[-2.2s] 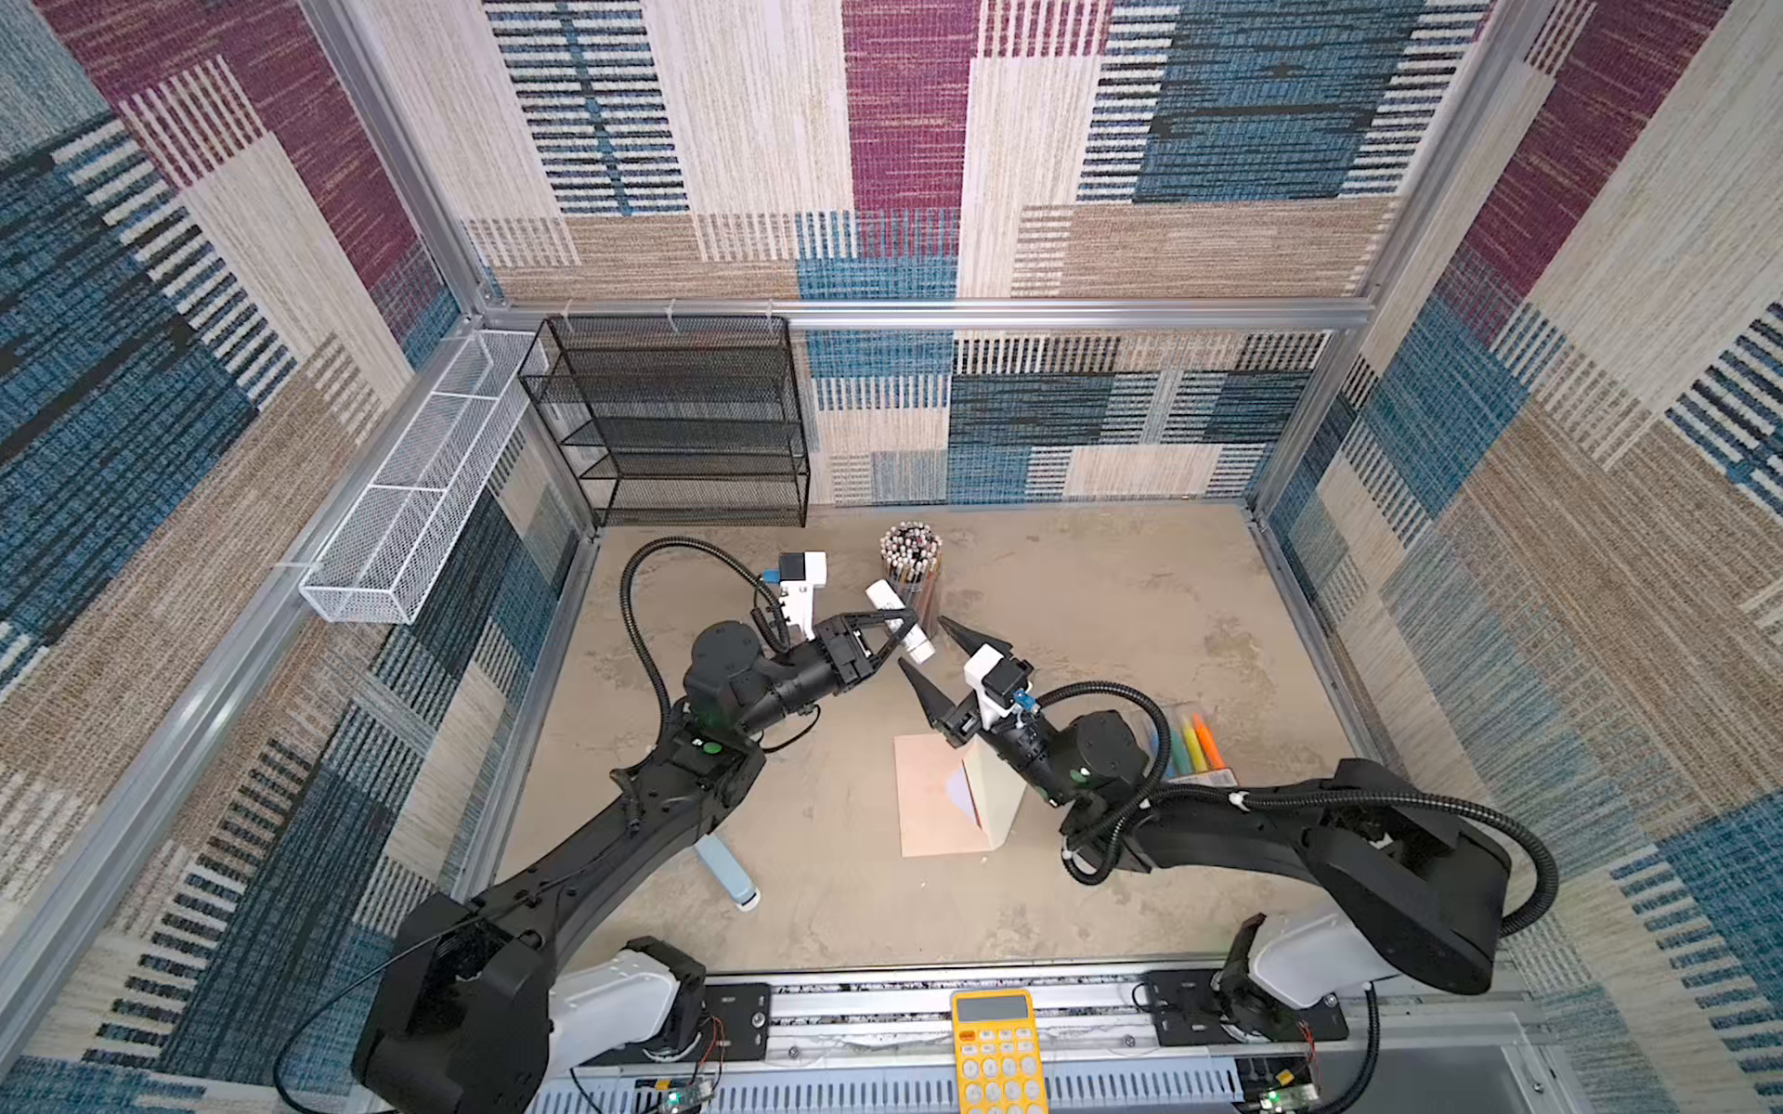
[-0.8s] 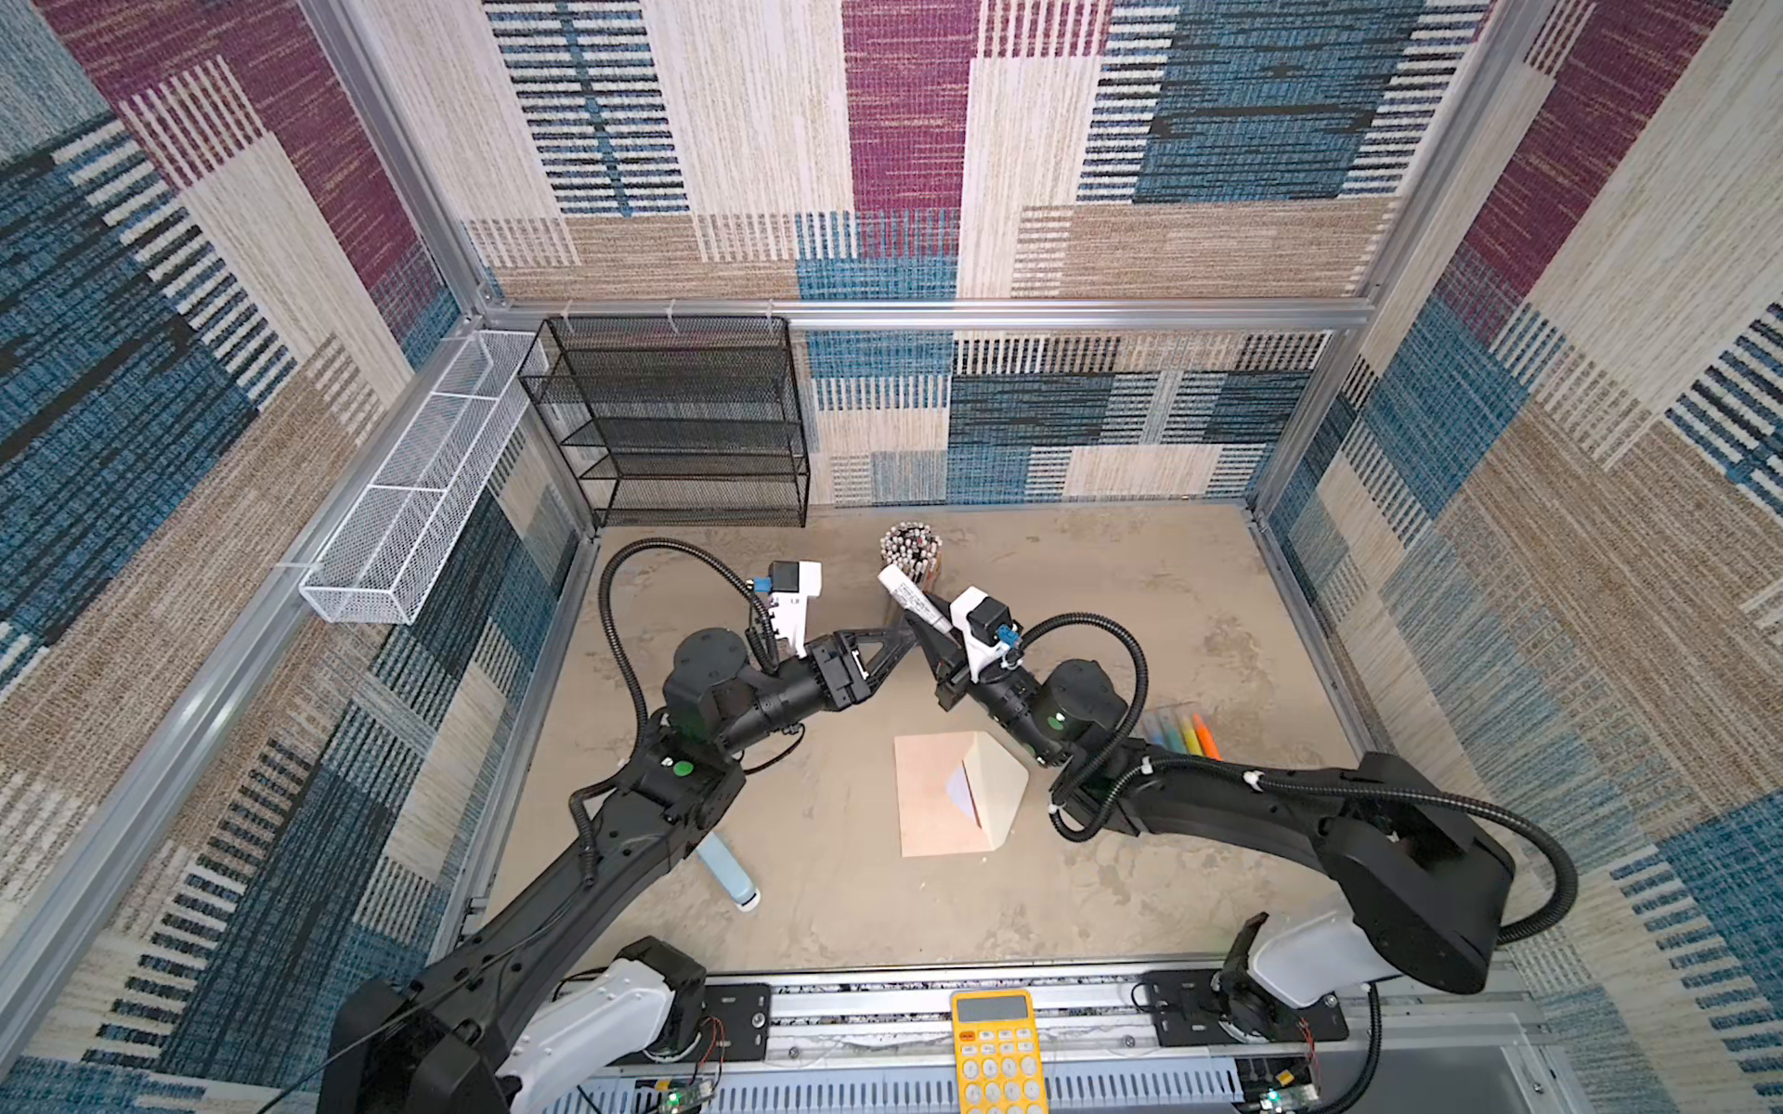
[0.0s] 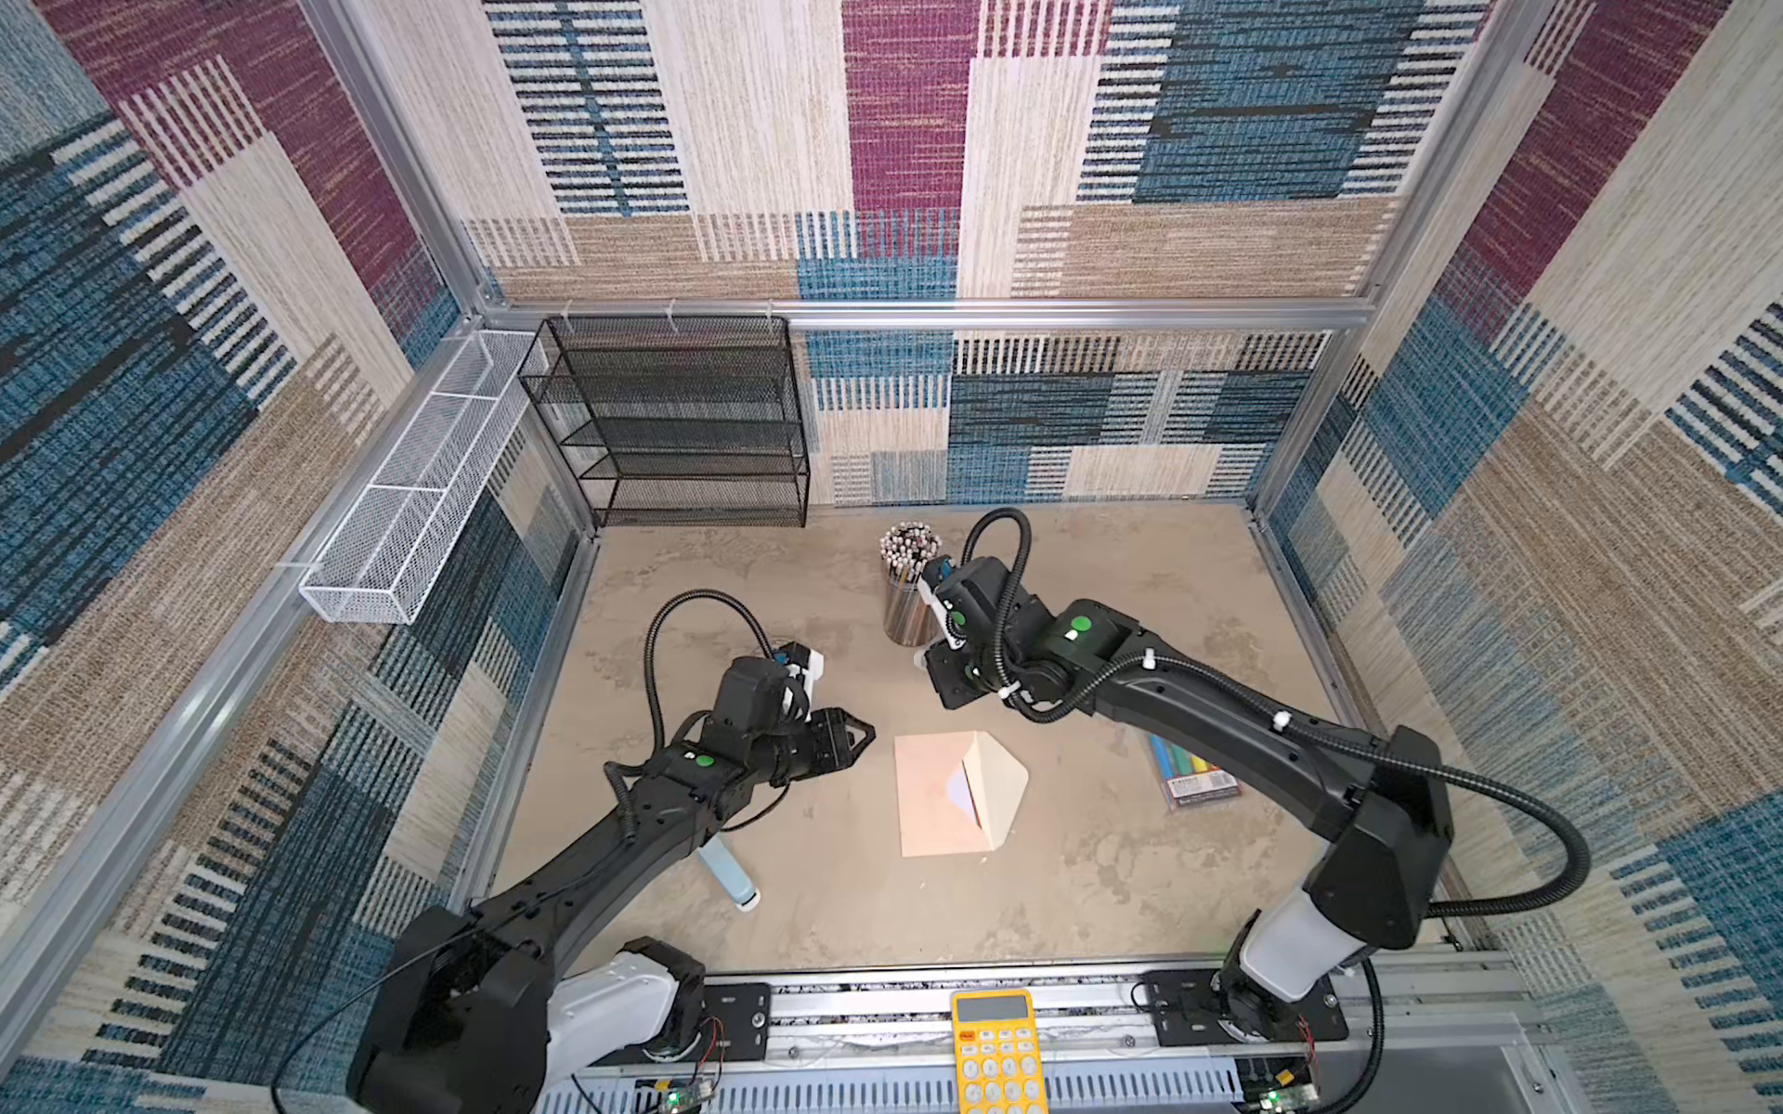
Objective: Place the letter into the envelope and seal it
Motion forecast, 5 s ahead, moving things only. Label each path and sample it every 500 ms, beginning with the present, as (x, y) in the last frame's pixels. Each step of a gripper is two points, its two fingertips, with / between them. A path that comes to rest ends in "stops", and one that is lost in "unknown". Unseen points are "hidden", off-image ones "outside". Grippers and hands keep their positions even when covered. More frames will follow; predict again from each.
white glue stick: (939, 621) (940, 669) (941, 716) (941, 742) (939, 752) stops
robot's left gripper: (853, 738)/(873, 732) (889, 773)/(896, 770) (900, 784)/(906, 782) (906, 786)/(912, 783) stops
robot's right gripper: (933, 669)/(949, 663) (944, 728)/(960, 722) (935, 756)/(949, 748) (933, 769)/(948, 761) (933, 779)/(948, 771) (936, 784)/(950, 776) stops

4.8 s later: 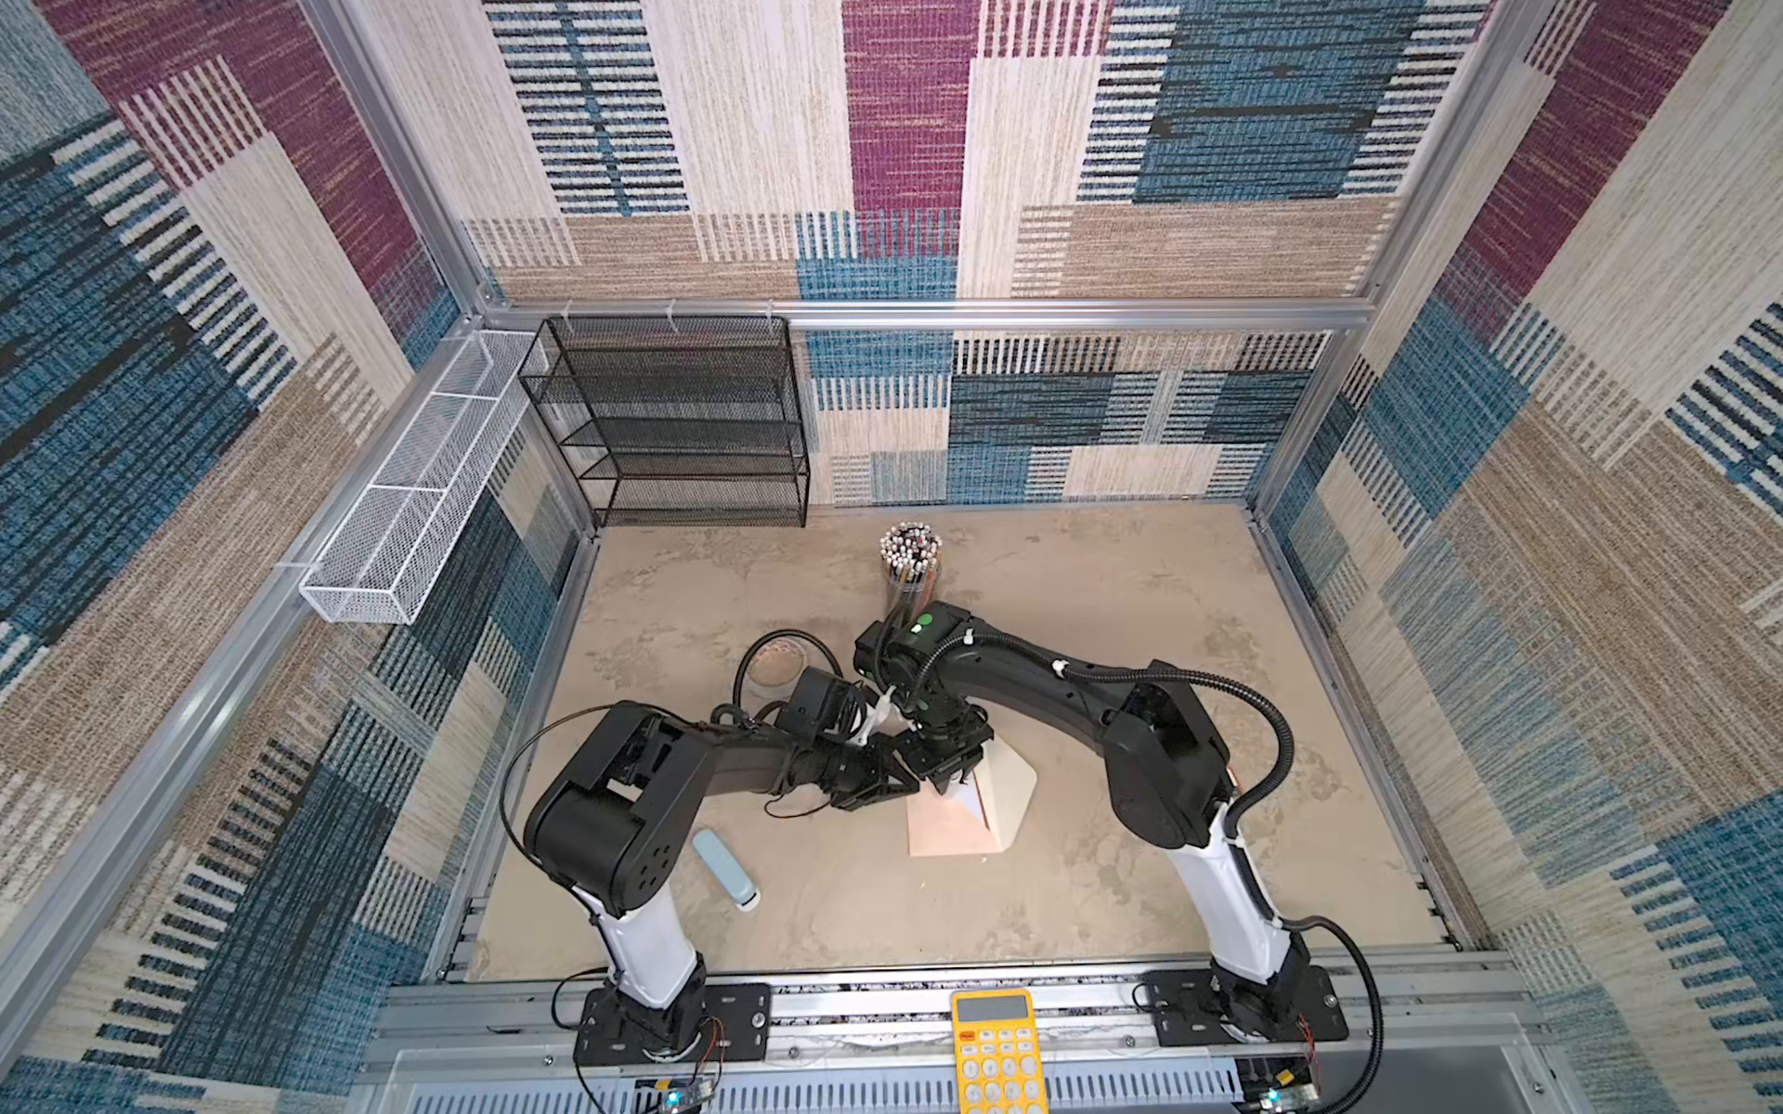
white glue stick: (942, 766) (942, 766) (943, 756) (947, 742) (946, 745) (942, 760) (944, 764) (942, 766) (939, 769) (950, 746) (956, 721)
robot's right gripper: (941, 791)/(956, 783) (942, 792)/(956, 783) (941, 786)/(955, 778) (948, 765)/(963, 758) (946, 775)/(961, 768) (936, 786)/(950, 778) (942, 790)/(956, 782) (941, 791)/(955, 782) (937, 793)/(950, 785) (945, 771)/(959, 764) (952, 751)/(967, 744)

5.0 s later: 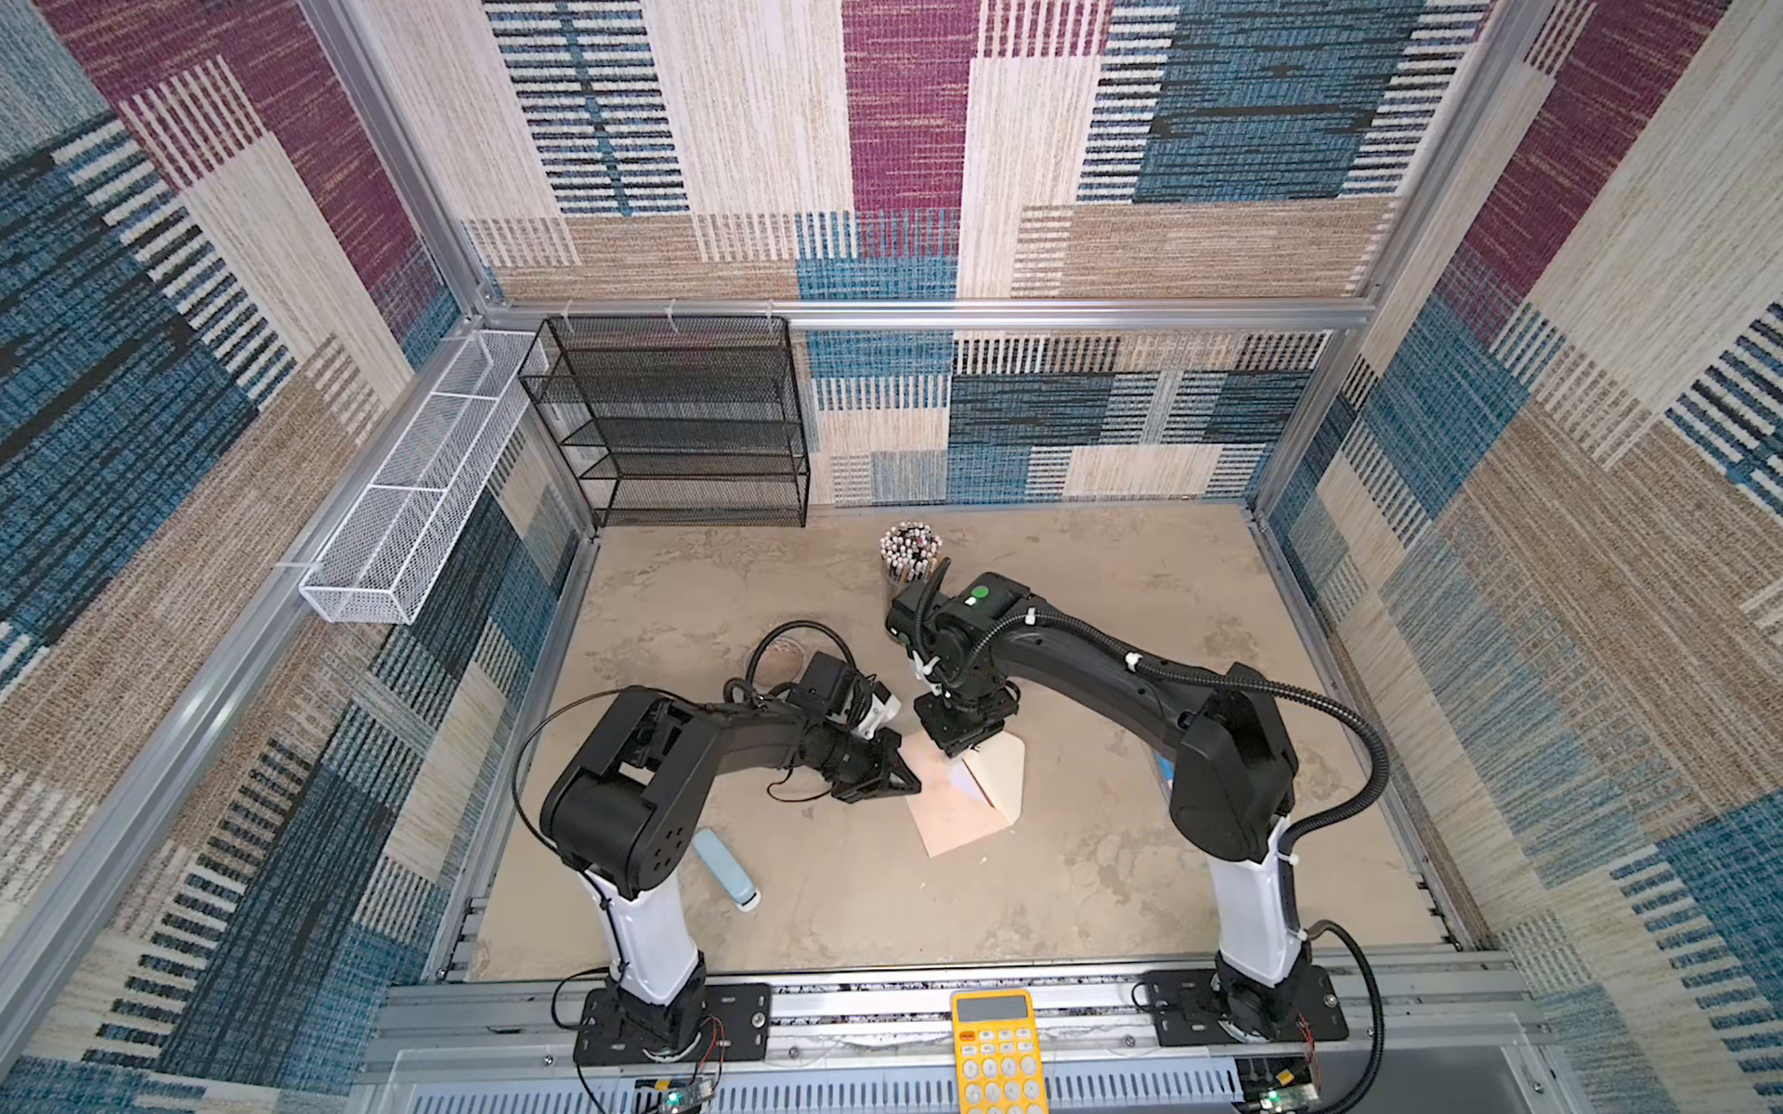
white glue stick: (956, 721) (965, 673) (969, 661) (954, 604) (950, 579) (941, 588) (939, 596) (920, 634) (890, 693) (870, 745) (875, 766)
robot's left gripper: (916, 791)/(917, 790) (904, 776)/(911, 774) (883, 709)/(910, 707) (865, 619)/(900, 618) (896, 570)/(923, 564) (926, 569)/(946, 566) (936, 567)/(941, 565) (923, 575)/(932, 575) (870, 654)/(883, 654) (872, 727)/(885, 727) (878, 744)/(890, 741)
robot's right gripper: (952, 751)/(967, 744) (956, 714)/(971, 709) (961, 670)/(975, 666) (947, 607)/(958, 602) (942, 585)/(951, 577) (930, 593)/(940, 584) (925, 596)/(935, 587) (932, 631)/(956, 607) (977, 640)/(1013, 626) (1042, 671)/(1063, 671) (1020, 708)/(1034, 708)

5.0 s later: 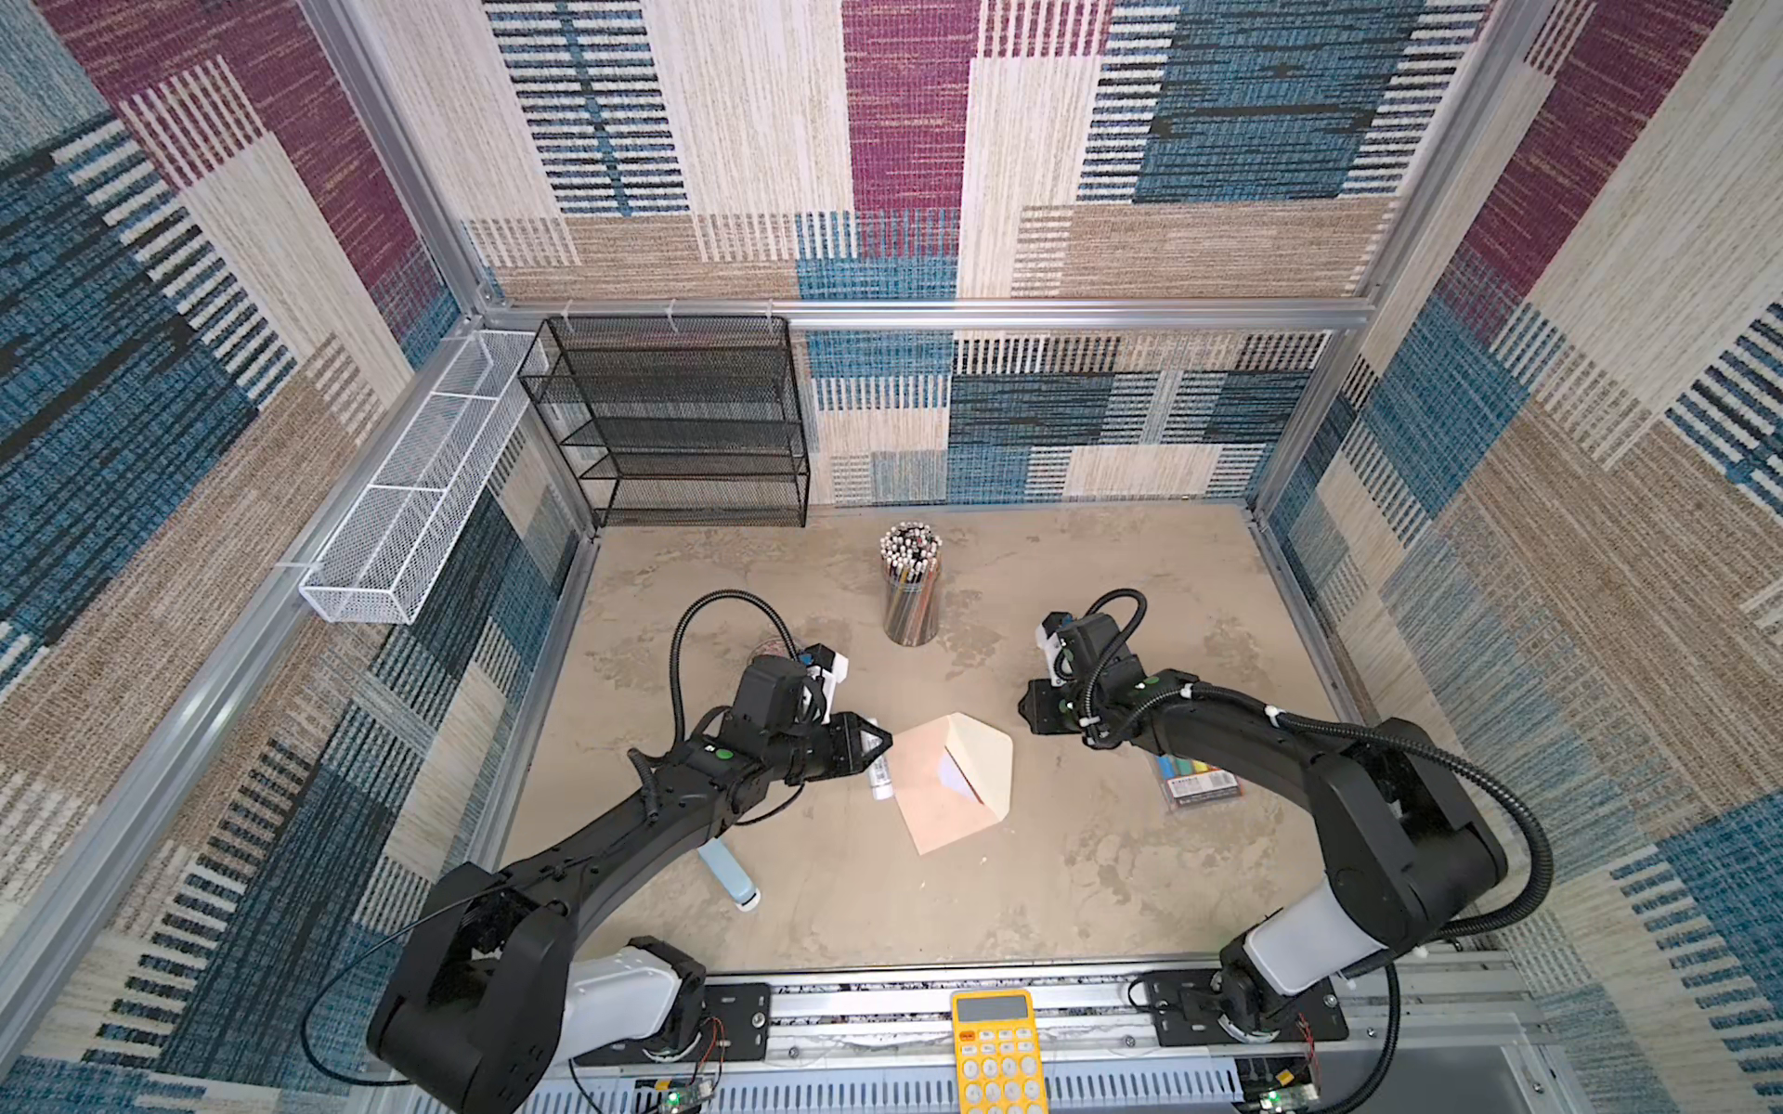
white glue stick: (875, 766) (884, 775) (889, 780) (891, 782) (892, 785) stops
robot's left gripper: (878, 744)/(890, 741) (884, 753)/(896, 750) (891, 762)/(902, 758) (894, 764)/(905, 761) (896, 766)/(907, 762) (898, 768)/(909, 764) (897, 773)/(908, 769) stops
robot's right gripper: (1020, 708)/(1034, 708) (1003, 719)/(1012, 719) (1005, 725)/(1015, 724) (1016, 734)/(1025, 734) (1009, 740)/(1016, 740) (985, 752)/(990, 752) (976, 755)/(980, 753) (963, 756)/(968, 755) (951, 760)/(955, 759) (942, 775)/(946, 774) (929, 780)/(933, 779)

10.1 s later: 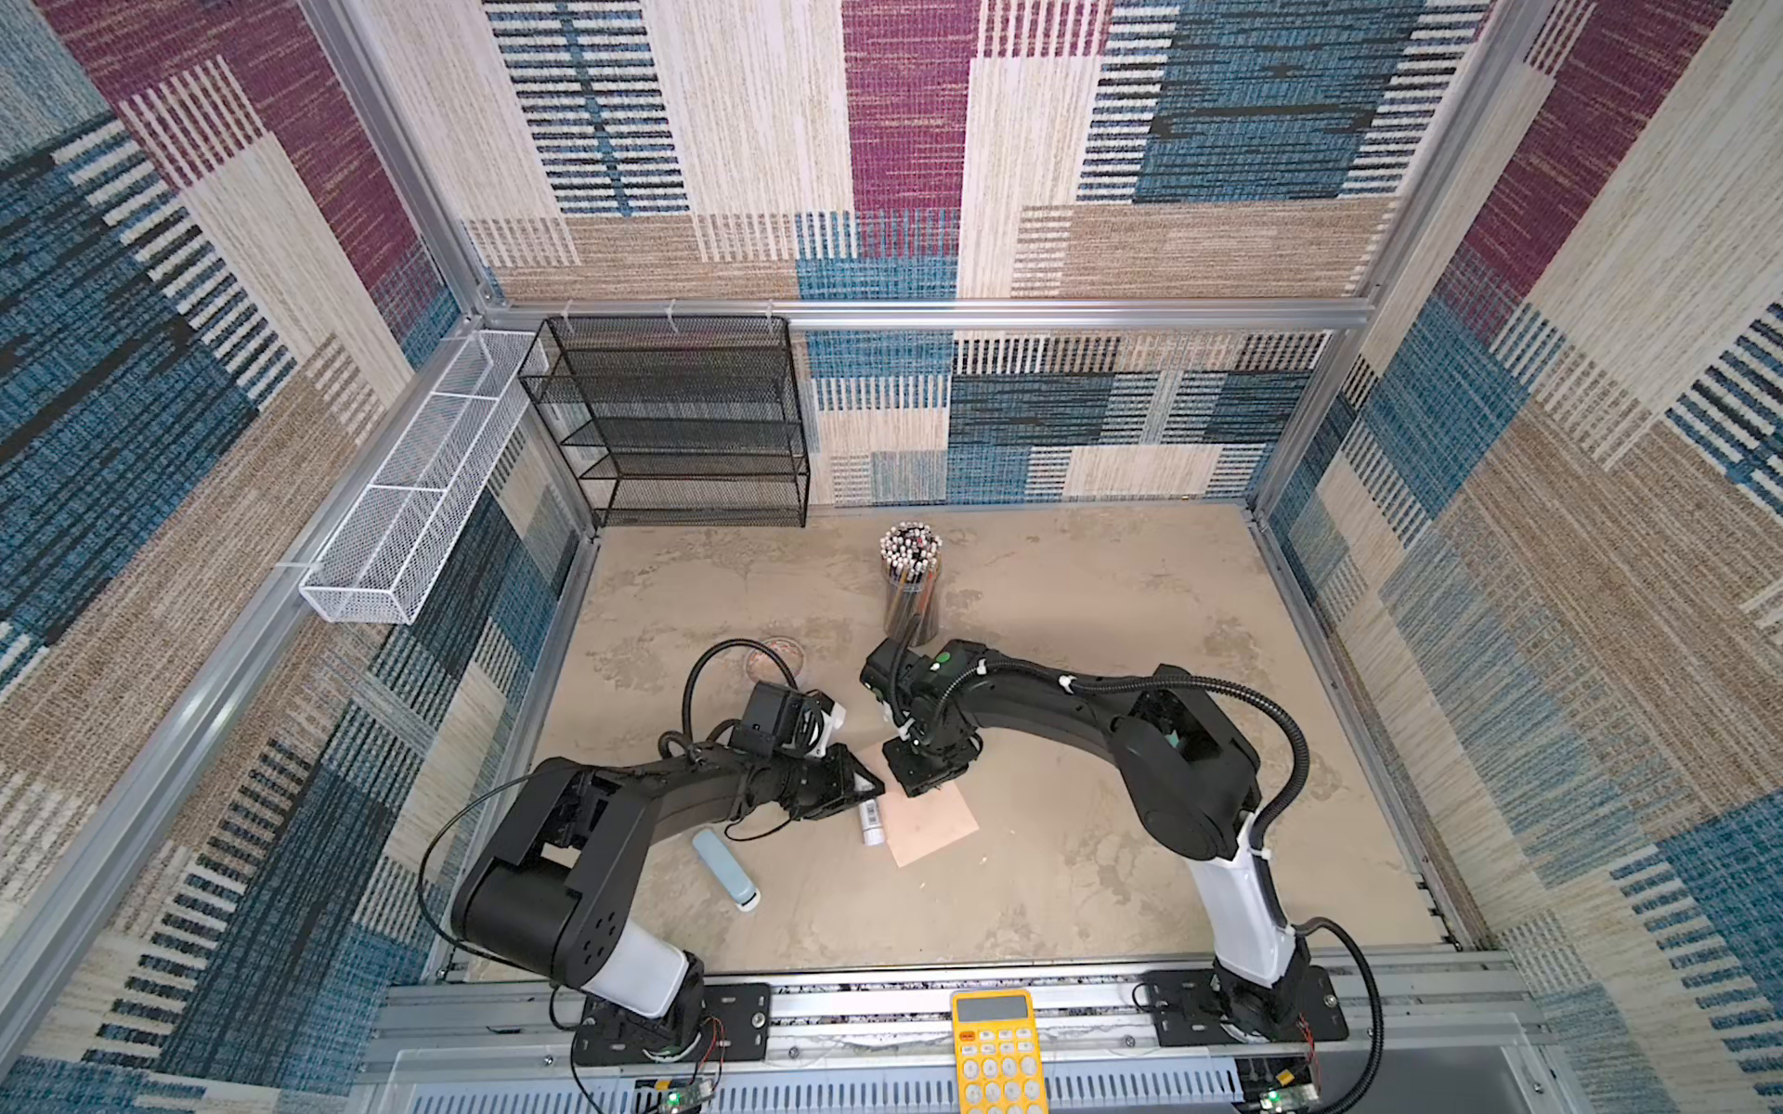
white glue stick: (869, 813) (869, 813) (869, 813) (869, 813) (872, 813) (874, 778) (874, 762) (868, 798) stops
robot's left gripper: (871, 795)/(882, 790) (872, 796)/(882, 791) (872, 796)/(883, 791) (872, 796)/(883, 791) (874, 795)/(884, 790) (878, 766)/(889, 762) (876, 744)/(887, 740) (869, 781)/(880, 776) stops
robot's right gripper: (912, 801)/(933, 791) (917, 798)/(933, 791) (914, 801)/(933, 792) (910, 799)/(932, 788) (913, 762)/(936, 751) (947, 714)/(970, 706) (946, 665)/(962, 660) (927, 751)/(929, 751) (916, 779)/(917, 779) (915, 792)/(916, 792) (916, 799)/(920, 797)

